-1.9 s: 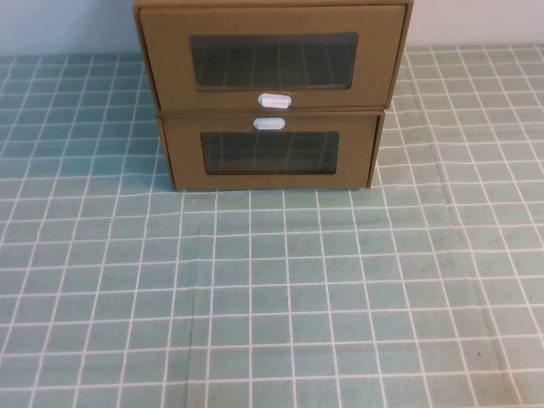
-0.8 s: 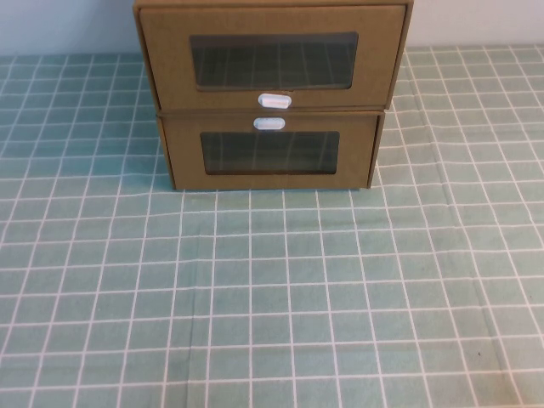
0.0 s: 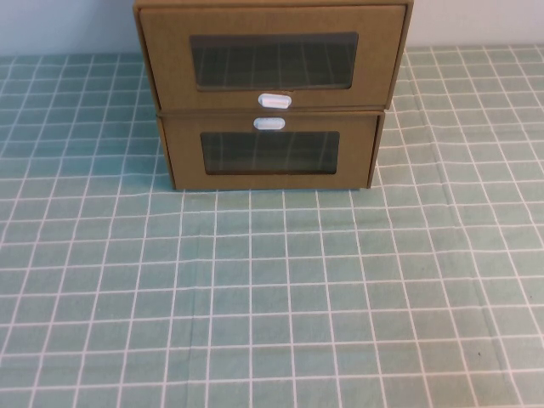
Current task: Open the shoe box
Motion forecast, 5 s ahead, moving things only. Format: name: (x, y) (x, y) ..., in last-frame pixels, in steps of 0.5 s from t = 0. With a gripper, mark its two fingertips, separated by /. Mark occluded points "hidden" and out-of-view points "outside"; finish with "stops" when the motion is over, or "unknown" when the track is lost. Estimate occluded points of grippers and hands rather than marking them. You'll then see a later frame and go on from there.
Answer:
brown cardboard shoe box drawer: (273, 58) (273, 58) (273, 58) (273, 58) (274, 60) (275, 64) stops
right gripper: outside outside outside outside outside outside (400, 276)/(386, 277) (355, 205)/(344, 216) (310, 134)/(303, 155) (286, 104)/(282, 129) (282, 97)/(279, 119)

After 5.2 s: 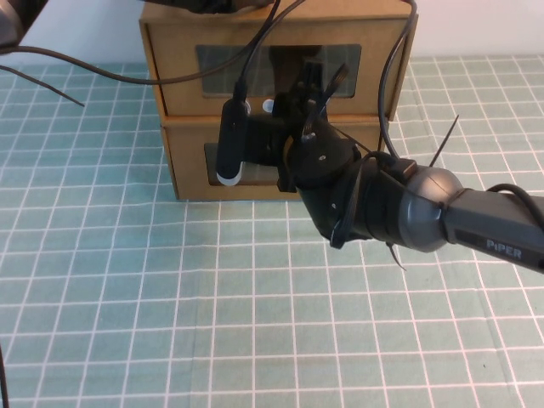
right gripper: (282, 96)/(280, 116) (293, 105)/(290, 124) (285, 107)/(281, 127) (283, 114)/(280, 133) (284, 122)/(280, 141) (284, 131)/(280, 148) (286, 142)/(281, 159) (280, 137)/(279, 155) (285, 139)/(282, 157) (285, 139)/(283, 157) (292, 123)/(288, 143)

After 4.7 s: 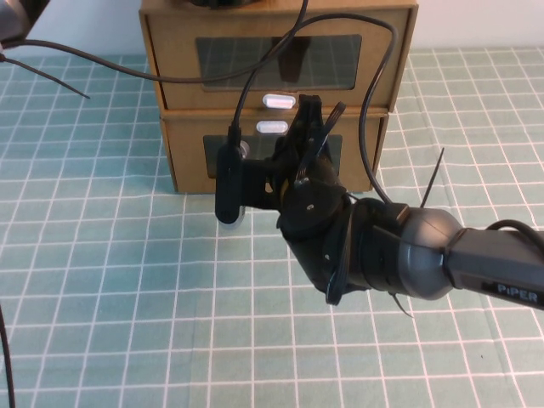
right gripper: (286, 139)/(283, 157) (296, 113)/(292, 133) (306, 86)/(300, 109) (321, 44)/(313, 70) (298, 30)/(293, 61) (318, 78)/(315, 109) (316, 108)/(314, 133) (308, 155)/(306, 177) (303, 109)/(299, 129) (297, 108)/(292, 128) (298, 102)/(292, 124)

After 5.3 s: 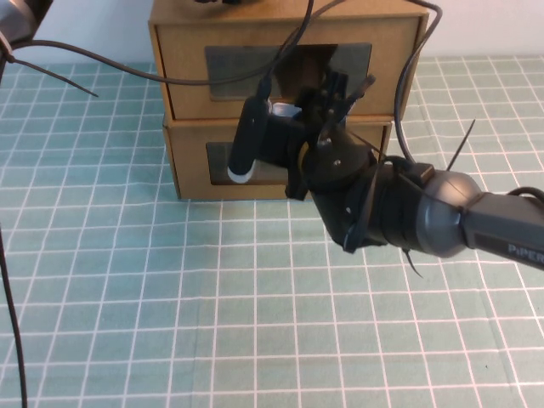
brown cardboard shoe box drawer: (287, 66) (286, 64) (285, 62) (284, 58) (286, 65) (284, 65) (281, 64) (279, 63) (279, 63) (282, 70) (286, 82)
right gripper: (304, 94)/(298, 118) (293, 94)/(289, 116) (290, 107)/(286, 128) (294, 131)/(289, 150) (289, 110)/(284, 130) (287, 100)/(282, 119) (286, 95)/(281, 115) (279, 95)/(276, 112) (277, 94)/(275, 111) (281, 110)/(278, 126) (289, 154)/(286, 170)

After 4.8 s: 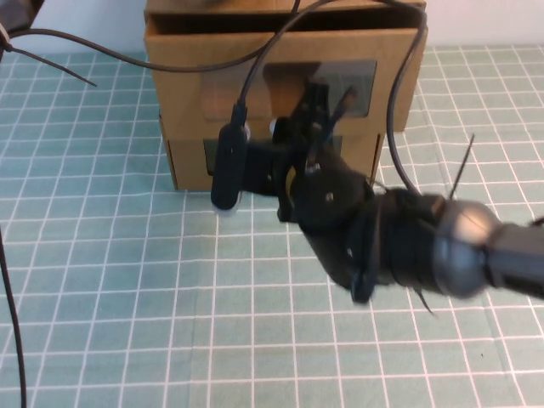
brown cardboard shoe box drawer: (285, 75) (287, 94) (289, 94) (292, 95) (289, 96) (292, 104) (292, 106) (292, 107) (291, 107) (289, 99) (289, 99)
right gripper: (284, 122)/(281, 138) (297, 202)/(292, 219) (323, 180)/(316, 197) (327, 143)/(318, 174) (332, 100)/(316, 140) outside outside outside (305, 83)/(294, 81) (337, 49)/(321, 43) (364, 122)/(342, 91)

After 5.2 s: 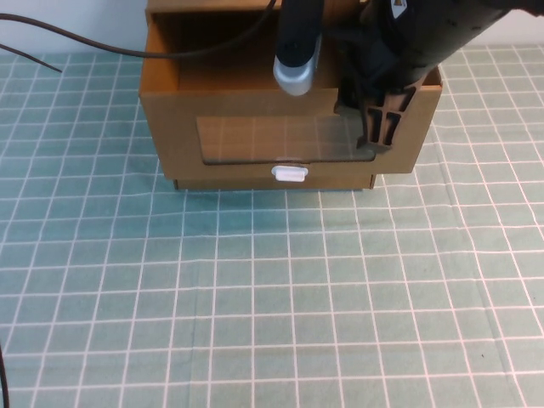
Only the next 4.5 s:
brown cardboard shoe box drawer: (289, 99) (280, 116) (280, 119) (281, 125) stops
right gripper: (375, 150)/(350, 110) (352, 201)/(338, 170) (365, 199)/(345, 165) (349, 196)/(336, 174) (406, 116)/(348, 75) outside outside outside outside outside

